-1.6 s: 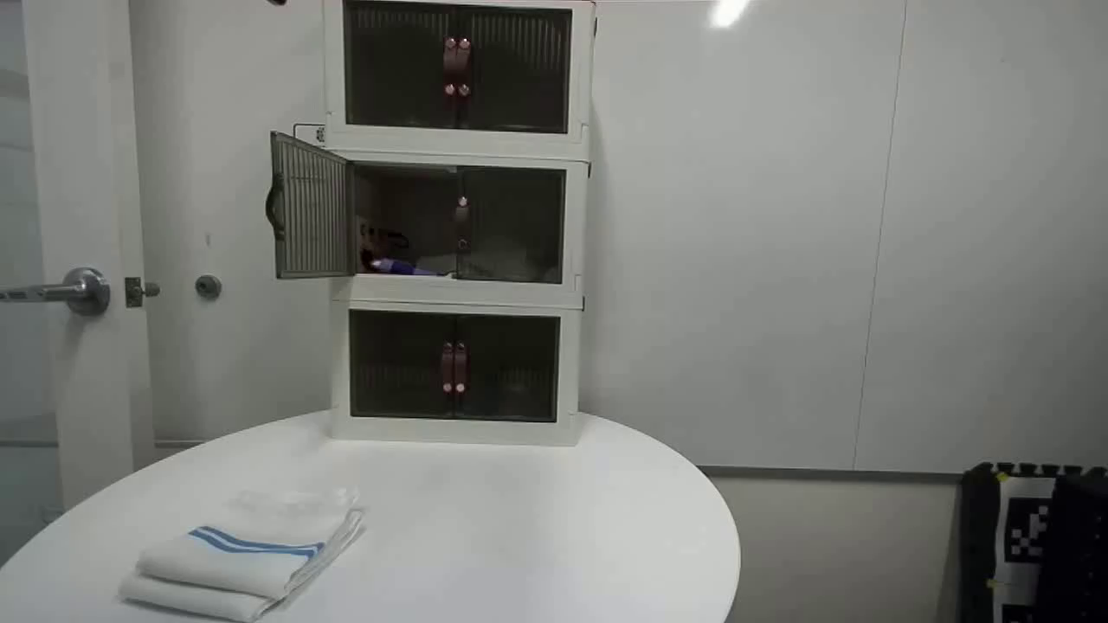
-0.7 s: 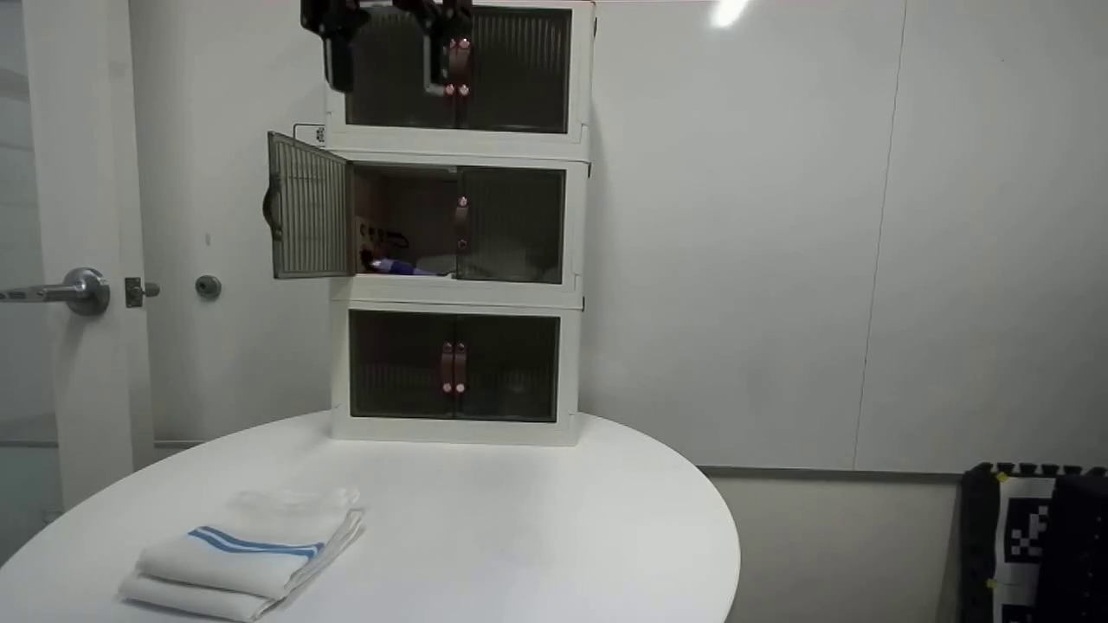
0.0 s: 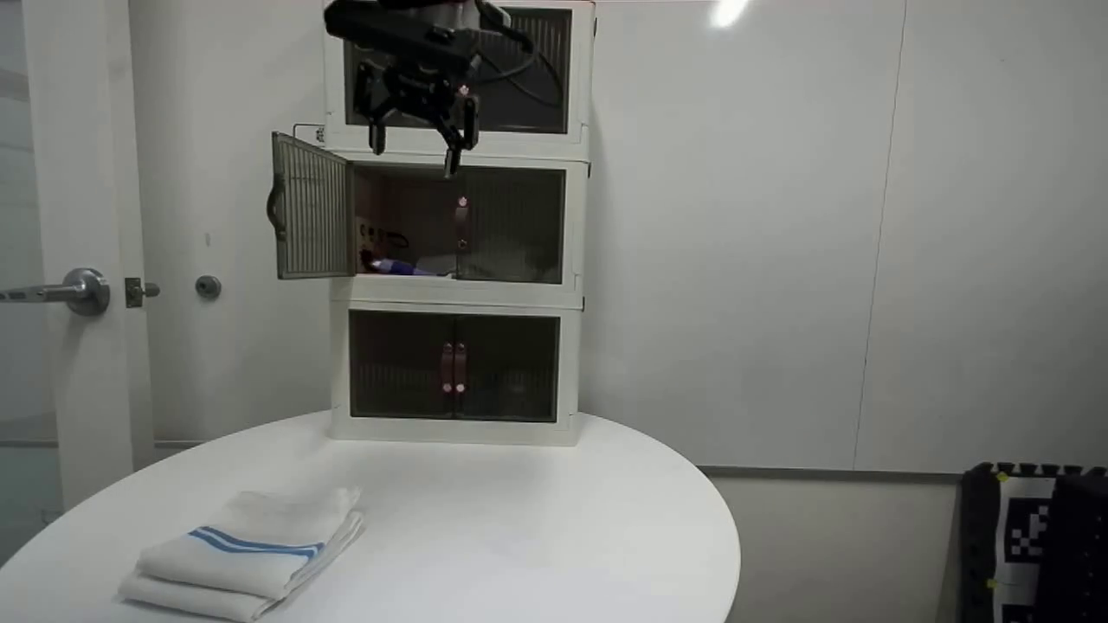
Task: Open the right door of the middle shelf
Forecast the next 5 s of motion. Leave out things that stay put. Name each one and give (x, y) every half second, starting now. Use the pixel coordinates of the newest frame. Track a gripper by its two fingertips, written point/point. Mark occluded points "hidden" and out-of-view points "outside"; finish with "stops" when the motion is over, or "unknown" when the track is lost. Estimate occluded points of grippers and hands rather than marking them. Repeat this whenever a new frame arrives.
gripper: (448, 176)/(383, 156) (482, 224)/(426, 209) (491, 239)/(442, 222) (473, 239)/(427, 217) (472, 233)/(429, 212) (461, 236)/(422, 217) (455, 231)/(439, 224) (452, 229)/(448, 228) (461, 228)/(451, 223) (507, 202)/(469, 181) (505, 158)/(457, 132)

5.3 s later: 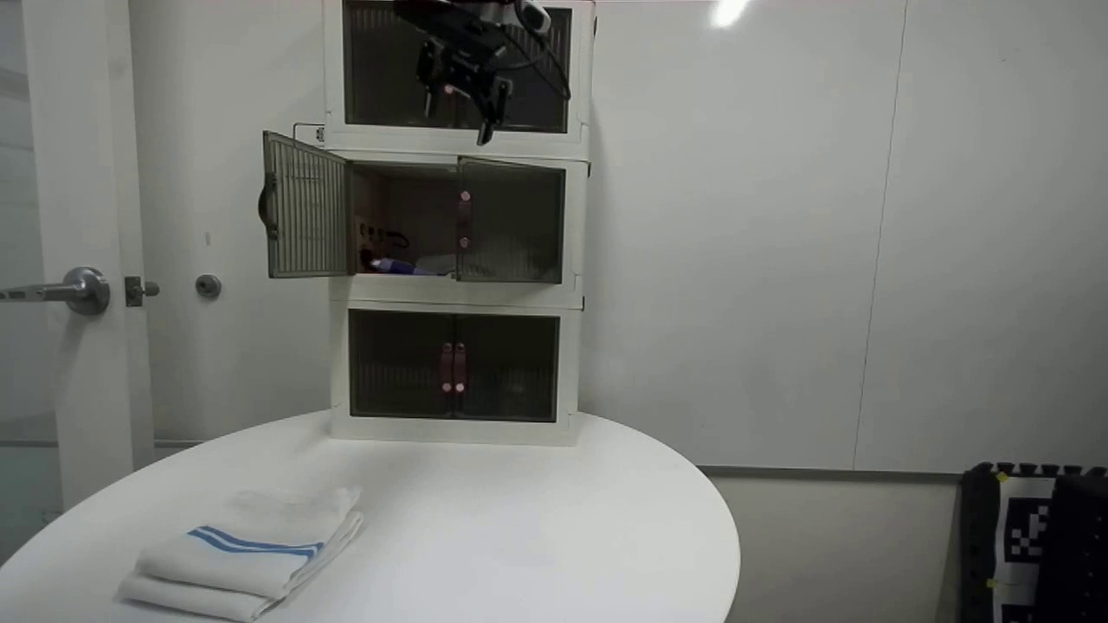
dark translucent cabinet door with handle: (511, 220) (511, 220) (511, 220) (511, 220) (511, 220) (511, 220) (511, 220) (532, 219) (553, 217) (570, 216) (573, 217)
gripper: (480, 144)/(433, 120) (452, 94)/(411, 82) (471, 140)/(437, 141) (503, 155)/(471, 158) (530, 155)/(497, 159) (536, 150)/(504, 152) (470, 130)/(440, 124) (488, 188)/(459, 183) (560, 177)/(526, 176) (630, 170)/(579, 172) (599, 129)/(545, 127)

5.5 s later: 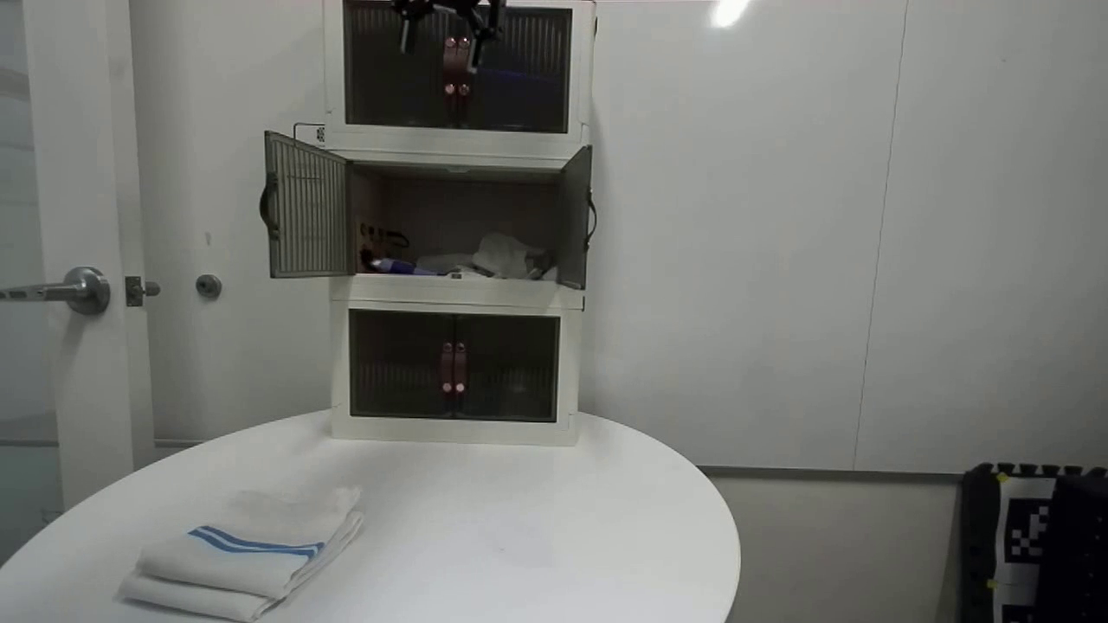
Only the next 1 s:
gripper: (470, 73)/(411, 58) (462, 99)/(394, 92) (458, 129)/(386, 130)

